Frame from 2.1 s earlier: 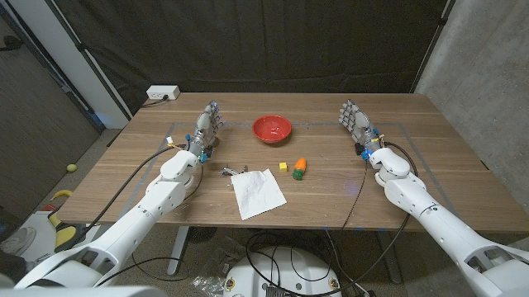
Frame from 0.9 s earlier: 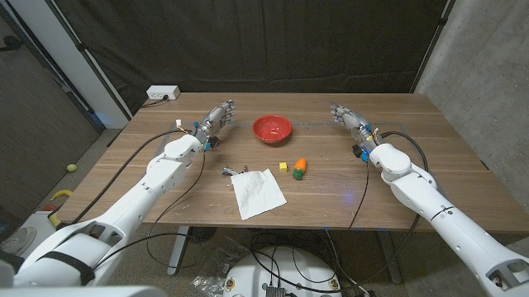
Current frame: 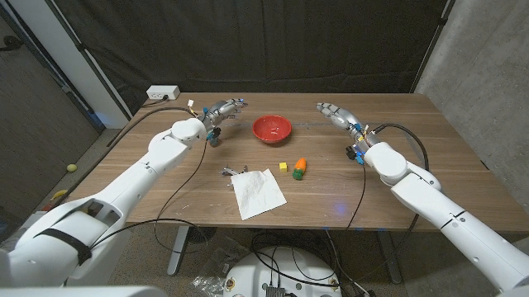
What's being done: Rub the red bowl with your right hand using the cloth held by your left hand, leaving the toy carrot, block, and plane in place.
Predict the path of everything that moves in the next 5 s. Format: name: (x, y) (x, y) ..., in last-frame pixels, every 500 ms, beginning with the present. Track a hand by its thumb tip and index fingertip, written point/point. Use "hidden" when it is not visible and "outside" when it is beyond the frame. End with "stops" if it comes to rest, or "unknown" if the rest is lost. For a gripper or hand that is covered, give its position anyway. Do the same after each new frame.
red bowl: (271, 130) (271, 130) (271, 130) (271, 130) (271, 130) (271, 129) (270, 129) (270, 129) (267, 128) (263, 128) (261, 127)
left robot hand: (239, 110)/(244, 100) (243, 111)/(250, 101) (252, 111)/(251, 100) (260, 111)/(252, 100) (262, 115)/(253, 104) (262, 118)/(254, 107) (262, 120)/(255, 110) (261, 121)/(256, 113) (259, 122)/(254, 113) (255, 122)/(252, 113) (253, 122)/(250, 113)
right robot hand: (321, 109)/(317, 104) (310, 107)/(312, 102) (300, 113)/(302, 106) (290, 119)/(293, 109) (285, 123)/(287, 112) (283, 126)/(285, 113) (285, 126)/(287, 114) (287, 126)/(288, 115) stops

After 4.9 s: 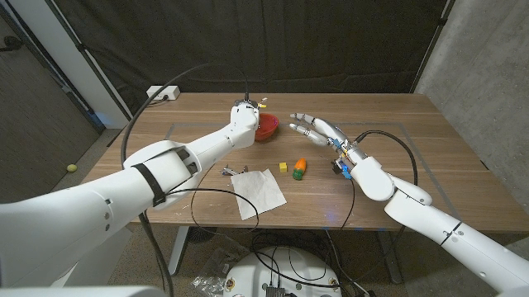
red bowl: (260, 127) (262, 126) (265, 124) (268, 120) (270, 113) (272, 106) (273, 101) (273, 99) stops
left robot hand: (253, 122)/(250, 113) (254, 121)/(250, 113) (257, 119)/(252, 110) (259, 114)/(254, 104) (260, 107)/(255, 97) (260, 102)/(255, 92) (260, 99)/(255, 87) (260, 96)/(255, 85) stops
right robot hand: (289, 125)/(290, 116) (290, 125)/(291, 116) (291, 126)/(293, 116) (290, 133)/(293, 119) (287, 143)/(291, 126) (275, 161)/(279, 140) (264, 172)/(269, 148) (257, 182)/(262, 156) (252, 191)/(259, 164) (249, 198)/(259, 170) (250, 204)/(259, 175)

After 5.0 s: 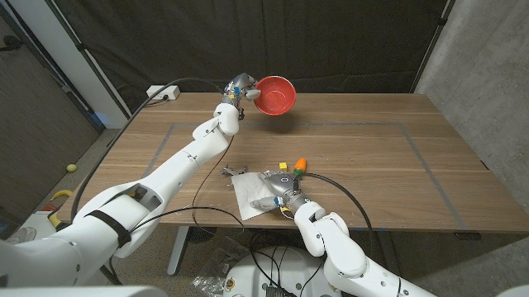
white cloth: (258, 195) (258, 194) (263, 190) (265, 189) (270, 167) (283, 152) (293, 140) (303, 133) (310, 129) (315, 127) (318, 125)
right robot hand: (250, 204)/(259, 175) (250, 203)/(260, 177) (260, 192)/(262, 181) (267, 186)/(269, 181) (274, 173)/(275, 165) (283, 161)/(287, 155) (298, 149)/(300, 144) (308, 142)/(311, 137) (314, 138)/(318, 133) (318, 137)/(321, 132) (320, 135)/(323, 129)

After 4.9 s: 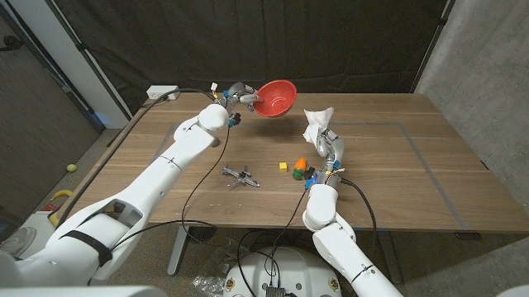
red bowl: (274, 98) (279, 103) (282, 107) (284, 106) (285, 105) (287, 104) (286, 103) (284, 103) (283, 104) (282, 106) (279, 111)
white cloth: (318, 126) (319, 121) (316, 113) (305, 110) (294, 108) (283, 107) (283, 107) (285, 107) (289, 104) (297, 96) (304, 93)
left robot hand: (260, 99)/(256, 91) (267, 105)/(261, 96) (270, 107)/(264, 101) (271, 108)/(267, 104) (273, 108)/(269, 107) (274, 108)/(271, 110) (272, 107)/(270, 110) (271, 107)/(270, 110) (270, 108)/(269, 112) (268, 110)/(268, 115) (265, 113)/(263, 115)
right robot hand: (320, 136)/(323, 130) (318, 130)/(323, 125) (314, 122)/(320, 117) (303, 121)/(309, 115) (292, 119)/(299, 113) (281, 118)/(288, 112) (281, 118)/(288, 113) (283, 118)/(291, 113) (288, 115)/(296, 110) (295, 107)/(303, 101) (302, 104)/(310, 98)

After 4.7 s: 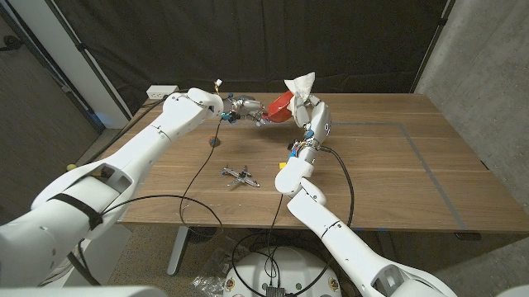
red bowl: (282, 106) (277, 114) (272, 121) (268, 124) (266, 128) (265, 132) (265, 136) stops
white cloth: (300, 92) (306, 93) (312, 95) (307, 100) (302, 108) (293, 117) (281, 125) (274, 129) (269, 131) (262, 135) (260, 134)
left robot hand: (268, 111)/(268, 116) (263, 114)/(260, 115) (258, 116)/(253, 114) (255, 118)/(251, 115) (254, 121)/(249, 116) (254, 125)/(249, 118) (256, 128)/(251, 120) (257, 128)/(252, 119) (255, 126)/(252, 117) (255, 122)/(255, 110) (256, 114)/(254, 101)
right robot hand: (298, 102)/(306, 97) (305, 105)/(313, 99) (312, 108)/(321, 101) (308, 110)/(316, 103) (303, 115)/(309, 108) (294, 122)/(300, 114) (279, 128)/(287, 120) (272, 132)/(278, 123) (268, 132)/(272, 121) (263, 133)/(270, 113) (260, 120)/(271, 111)

